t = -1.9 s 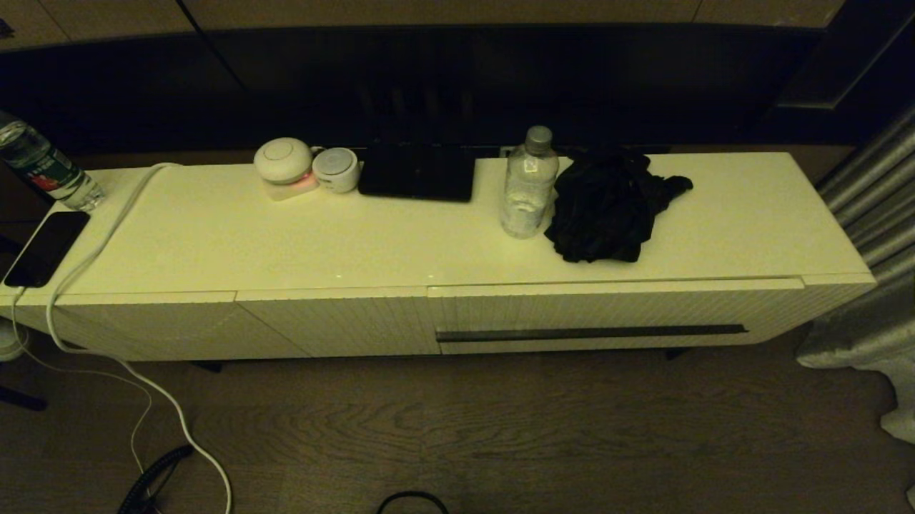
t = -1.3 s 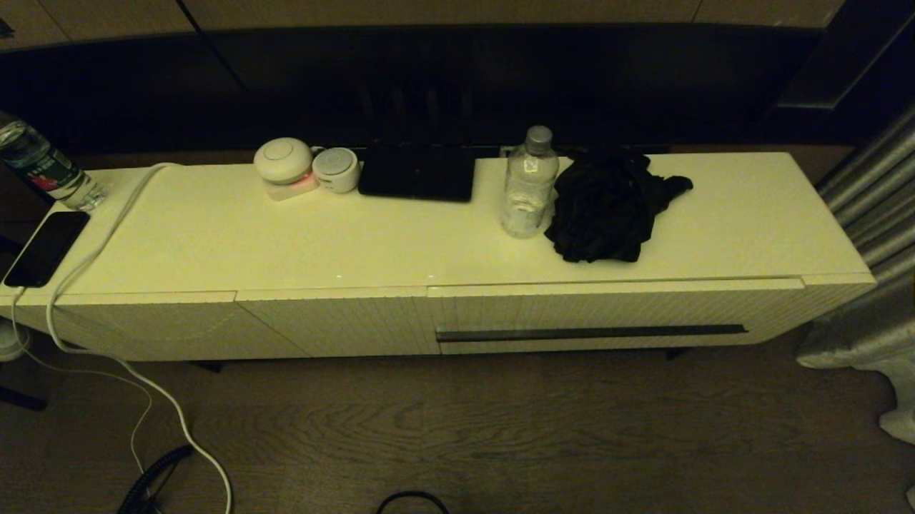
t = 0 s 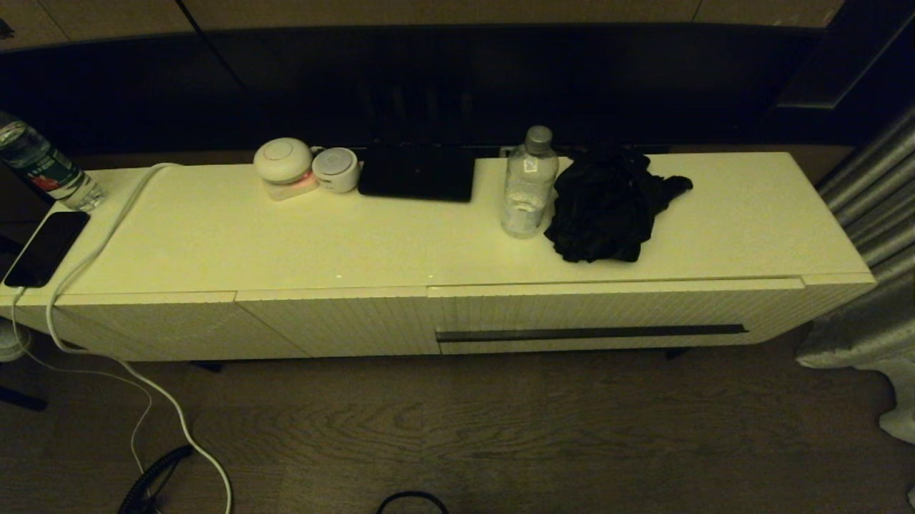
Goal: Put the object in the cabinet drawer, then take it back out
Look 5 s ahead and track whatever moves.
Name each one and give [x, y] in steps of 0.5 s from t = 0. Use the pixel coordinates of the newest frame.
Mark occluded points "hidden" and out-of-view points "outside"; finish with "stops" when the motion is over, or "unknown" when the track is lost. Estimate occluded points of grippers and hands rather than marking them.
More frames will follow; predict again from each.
robot's right gripper: outside outside outside outside [852, 198] [775, 322] [707, 377] [652, 400] [649, 417] [638, 394] [645, 404]

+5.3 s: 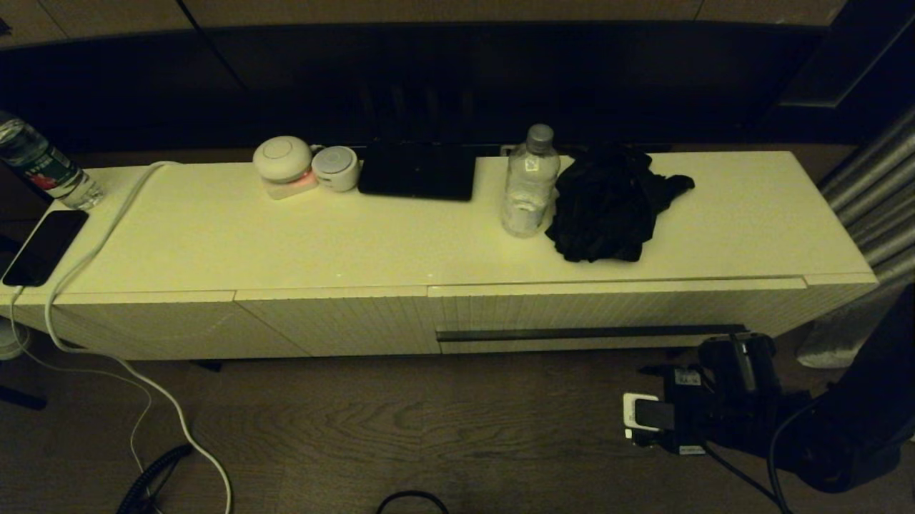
white cabinet drawer: [606, 297] [606, 297] [606, 297] [606, 297] [606, 297] [606, 297] [607, 302] [612, 316] [616, 331] stops
robot's right gripper: [651, 402] [642, 382] [630, 377] [624, 365] [620, 353] [618, 354] [623, 371] [630, 397] [646, 439] [668, 437] [726, 422]

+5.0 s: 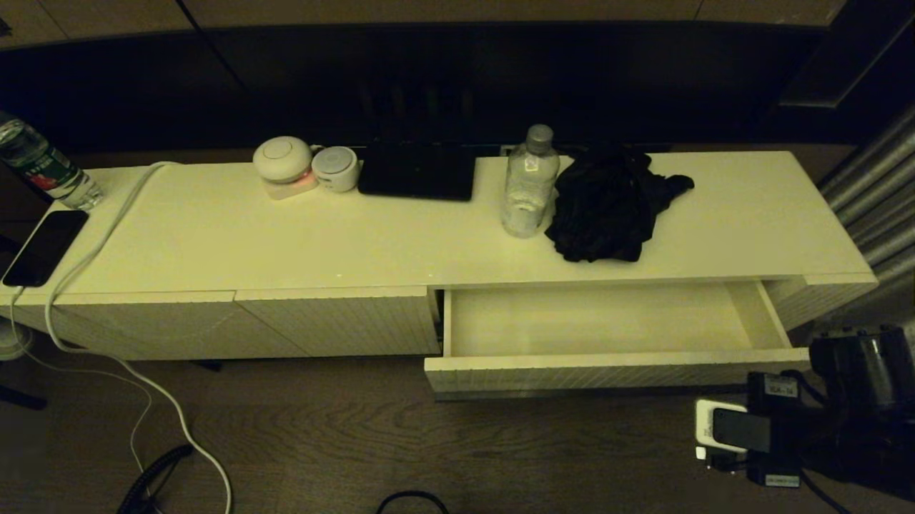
white cabinet drawer: [616, 331] [616, 331] [616, 331] [616, 331] [616, 331] [619, 340] [622, 353] [625, 368] stops
robot's right gripper: [726, 422] [712, 374] [650, 325] [637, 315] [644, 338] [652, 365] [659, 404] [667, 436] [667, 446] [662, 391] [700, 329]

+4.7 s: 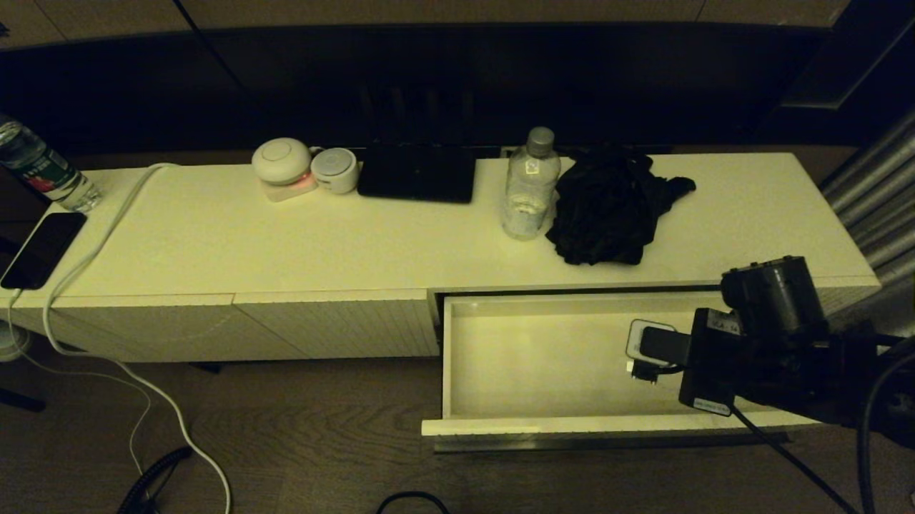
black cloth: [608, 207] [608, 207] [608, 207] [608, 207] [608, 207] [606, 205] [606, 202] [608, 199] [615, 194] [634, 185] [651, 191]
robot's right gripper: [679, 359] [704, 288] [672, 246] [660, 224] [636, 212] [624, 200] [624, 202] [629, 202] [633, 200] [661, 191] [706, 194]

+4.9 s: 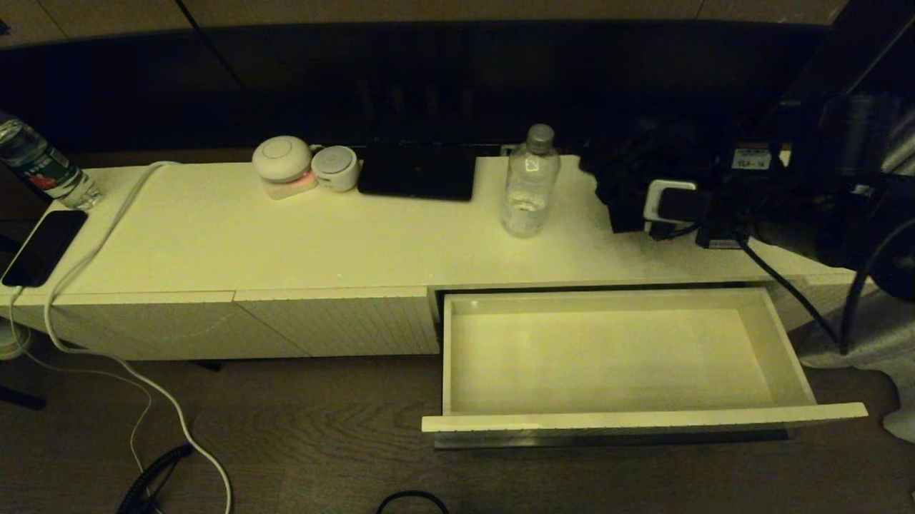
black cloth: [650, 178] [651, 227] [652, 276] [663, 299] [673, 322] [682, 342] [683, 348] [683, 354] stops
robot's right gripper: [697, 191] [708, 246] [680, 301] [645, 331] [687, 346] [711, 361] [721, 363] [716, 312] [751, 322] [728, 290] [657, 249]

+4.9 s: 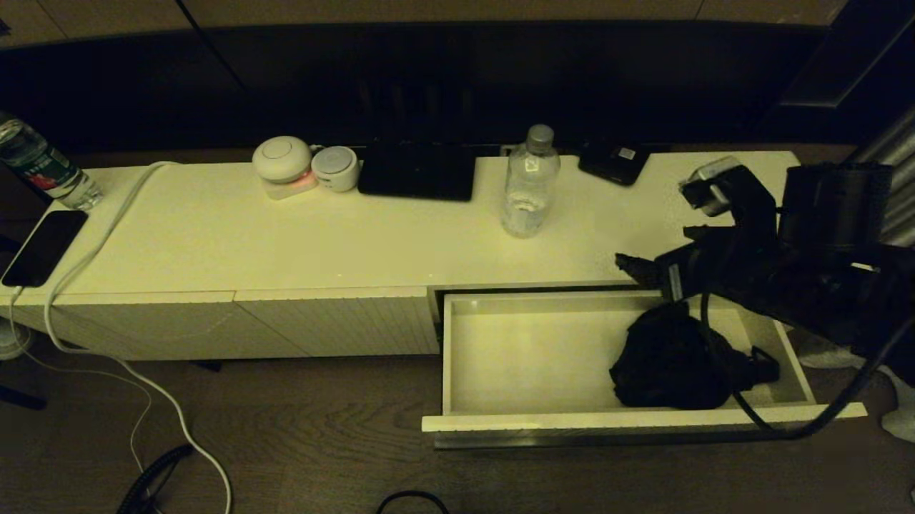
clear bottle with grey cap: [530, 186] [530, 186] [530, 186] [530, 186] [531, 185] [532, 184] [533, 181] [532, 188] [555, 243] [580, 302] [596, 354]
robot's right gripper: [665, 252] [611, 231] [570, 205] [543, 189] [526, 182] [524, 177] [523, 187] [522, 201] [552, 238] [587, 312] [607, 383]

